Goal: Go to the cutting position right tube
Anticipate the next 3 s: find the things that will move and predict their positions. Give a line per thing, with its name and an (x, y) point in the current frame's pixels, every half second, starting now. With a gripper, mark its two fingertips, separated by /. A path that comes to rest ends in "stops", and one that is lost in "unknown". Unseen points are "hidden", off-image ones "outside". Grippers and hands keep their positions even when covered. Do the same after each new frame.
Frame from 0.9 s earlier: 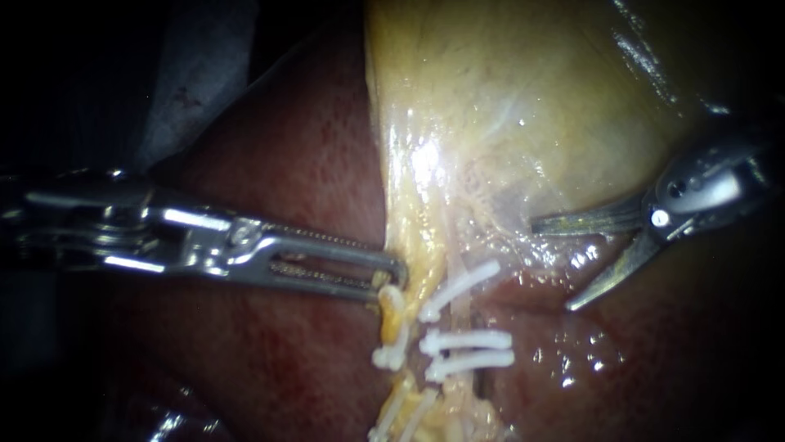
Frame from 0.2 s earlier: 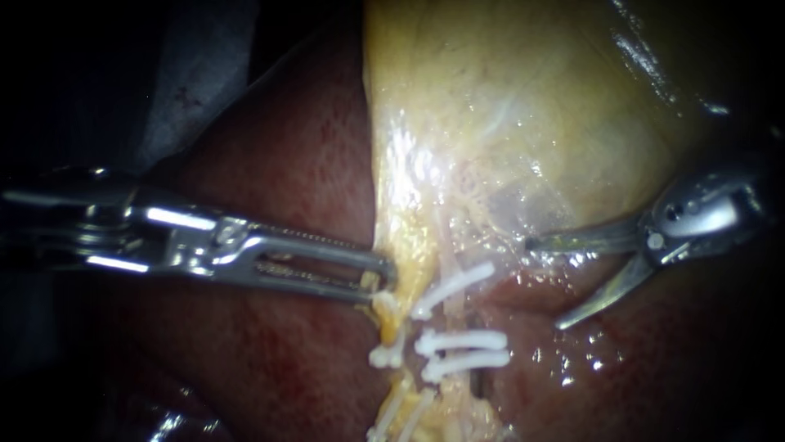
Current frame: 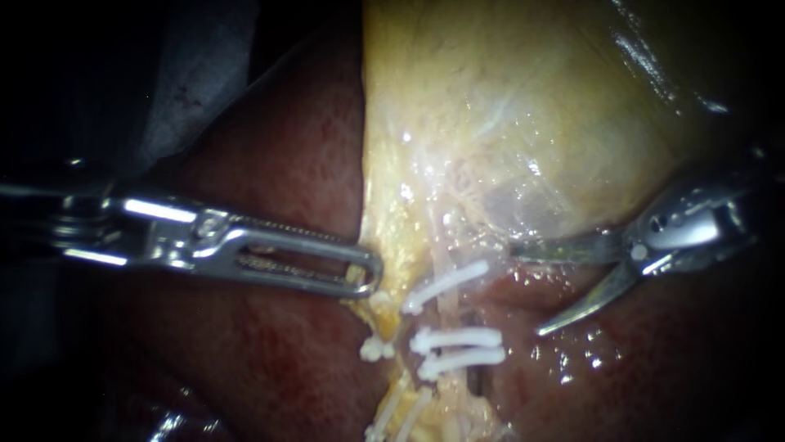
yellow tube stump with white clip: (380, 316) (363, 316) (353, 316) stops
left gripper: (380, 276)/(375, 268) (363, 275)/(358, 267) (353, 274)/(347, 267) stops
right gripper: (509, 249)/(537, 333) (476, 281)/(495, 357) (451, 297)/(461, 368) (437, 299)/(431, 366) (428, 306)/(405, 362) (418, 319)/(402, 354) (408, 333)/(399, 345)

